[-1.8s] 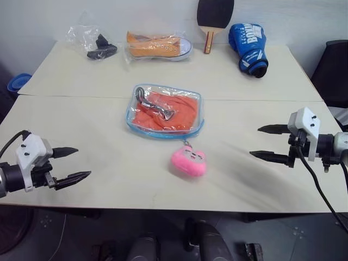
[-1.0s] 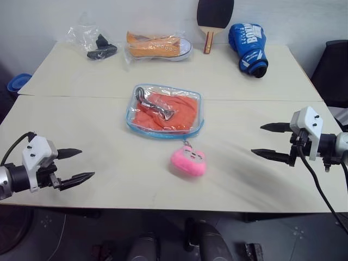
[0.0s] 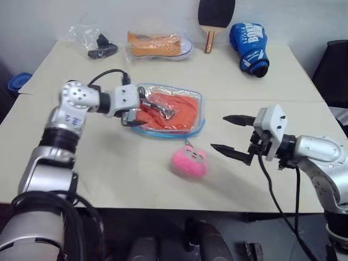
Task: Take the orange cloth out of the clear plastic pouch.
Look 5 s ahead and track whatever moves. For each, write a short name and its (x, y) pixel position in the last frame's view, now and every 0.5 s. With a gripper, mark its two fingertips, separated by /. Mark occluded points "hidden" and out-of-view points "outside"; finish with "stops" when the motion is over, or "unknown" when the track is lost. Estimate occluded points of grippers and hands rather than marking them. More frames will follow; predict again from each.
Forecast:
clear plastic pouch with blue trim: (165, 111) (163, 111) (161, 111) (160, 111) (164, 111) (168, 110) (170, 111) (166, 119) (162, 127) stops
orange cloth: (166, 113) (164, 113) (161, 113) (161, 112) (164, 112) (168, 111) (169, 112) (165, 120) (161, 128) stops
pink plush keychain: (189, 161) (187, 161) (185, 161) (185, 160) (187, 160) (189, 160) (190, 161) (192, 165) (194, 169) (195, 170) (198, 169)
black strap in plastic wrapper: (154, 104) (128, 103) (102, 101) (57, 119) (49, 128) (41, 137) (36, 143) (36, 143) (36, 143) (38, 142) (40, 141)
left gripper: (146, 101)/(147, 123) (124, 100)/(125, 115) (103, 99)/(102, 106) (69, 115)/(68, 118) (97, 115)/(97, 121) (125, 115)/(126, 125) (142, 120)/(142, 129) (136, 132)/(136, 138) (131, 143)/(131, 148) (156, 149)/(155, 165) (189, 161)/(186, 177)
right gripper: (222, 118)/(210, 145) (213, 124)/(204, 153) (204, 131)/(197, 161) (196, 139)/(192, 170) (199, 137)/(194, 168) (202, 135)/(196, 165) (205, 135)/(198, 165) (206, 137)/(200, 167) (207, 139)/(202, 169) (210, 141)/(206, 170) (216, 143)/(211, 172)

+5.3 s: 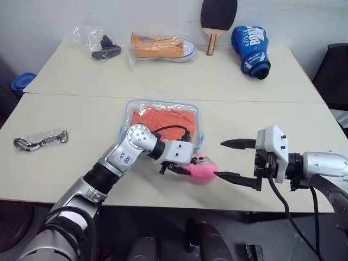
clear plastic pouch with blue trim: (161, 129) (156, 126) (152, 122) (151, 121) (159, 124) (173, 130) (179, 133) (181, 133) (180, 133) (182, 133) (191, 133)
orange cloth: (162, 129) (156, 126) (152, 123) (151, 122) (160, 124) (174, 130) (180, 132) (182, 133) (181, 133) (183, 133) (192, 134)
pink plush keychain: (200, 167) (184, 165) (179, 165) (177, 164) (152, 157) (119, 145) (108, 142) (116, 149) (116, 151) (118, 151) (123, 153)
left gripper: (196, 160)/(191, 174) (178, 162)/(174, 168) (172, 162)/(169, 168) (171, 162)/(167, 169) (145, 155)/(143, 159) (110, 144)/(111, 147) (91, 131)/(95, 138) (80, 111)/(89, 131) (145, 129)/(141, 157) (161, 125)/(156, 148) (170, 136)/(172, 140)
right gripper: (220, 144)/(213, 173) (207, 137)/(202, 163) (189, 136)/(188, 154) (179, 138)/(180, 144) (187, 142)/(189, 146) (202, 147)/(206, 151) (210, 149)/(213, 159) (216, 146)/(213, 172) (216, 142)/(209, 171) (218, 140)/(208, 168) (217, 140)/(207, 168)

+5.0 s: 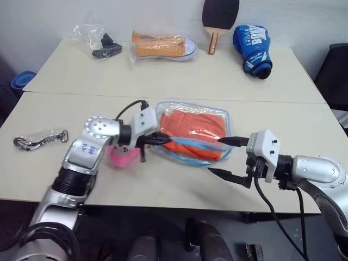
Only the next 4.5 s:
clear plastic pouch with blue trim: (191, 133) (198, 130) (200, 130) (200, 129) (202, 129) (210, 125) (197, 117) (176, 114) (179, 118) (178, 119)
orange cloth: (192, 134) (197, 130) (197, 130) (198, 129) (201, 132) (209, 150) (223, 167) (272, 146) (297, 140) (297, 140)
pink plush keychain: (123, 153) (139, 155) (139, 155) (141, 154) (143, 154) (150, 150) (148, 149) (142, 156) (148, 164) (160, 161)
left gripper: (170, 136)/(172, 140) (181, 133)/(182, 135) (185, 133)/(186, 135) (186, 132)/(187, 135) (185, 128)/(186, 131) (182, 115)/(183, 118) (167, 112)/(168, 115) (156, 120)/(157, 123) (166, 134)/(168, 141) (157, 116)/(164, 140)
right gripper: (217, 140)/(207, 168) (206, 141)/(198, 156) (208, 138)/(196, 152) (206, 137)/(196, 147) (201, 146)/(198, 150) (212, 162)/(211, 165) (238, 168)/(238, 171) (284, 157)/(282, 160) (298, 155)/(290, 161) (310, 157)/(291, 168)

